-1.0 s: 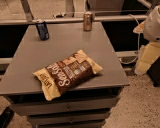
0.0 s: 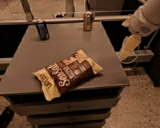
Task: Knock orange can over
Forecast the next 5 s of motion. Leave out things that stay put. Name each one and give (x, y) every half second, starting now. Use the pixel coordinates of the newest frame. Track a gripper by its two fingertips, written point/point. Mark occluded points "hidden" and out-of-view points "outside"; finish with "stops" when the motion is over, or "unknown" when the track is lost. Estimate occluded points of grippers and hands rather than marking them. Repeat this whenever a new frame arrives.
orange can: (88, 22) (88, 22) (88, 22) (88, 22) (88, 22) (88, 22) (88, 22) (88, 22) (87, 22) (86, 21) (84, 22)
robot gripper: (121, 58)/(122, 24) (108, 50)/(114, 21) (102, 46)/(111, 20) (95, 40)/(106, 18) (89, 35)/(101, 15) (84, 31)/(97, 13) (83, 28)/(94, 14) (82, 25)/(91, 16) (82, 23)/(87, 18) (82, 24)/(86, 19) (81, 26)/(84, 19)

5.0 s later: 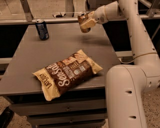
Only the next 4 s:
orange can: (84, 22) (84, 29) (83, 34) (82, 36) (80, 38) (79, 39) stops
robot gripper: (81, 26)/(84, 19) (83, 35)/(81, 26) (84, 40)/(80, 31) (83, 42)/(78, 33) (83, 43)/(76, 34) (87, 46)/(73, 32) (91, 47)/(71, 28) (93, 46)/(78, 26) (98, 43)/(94, 19)

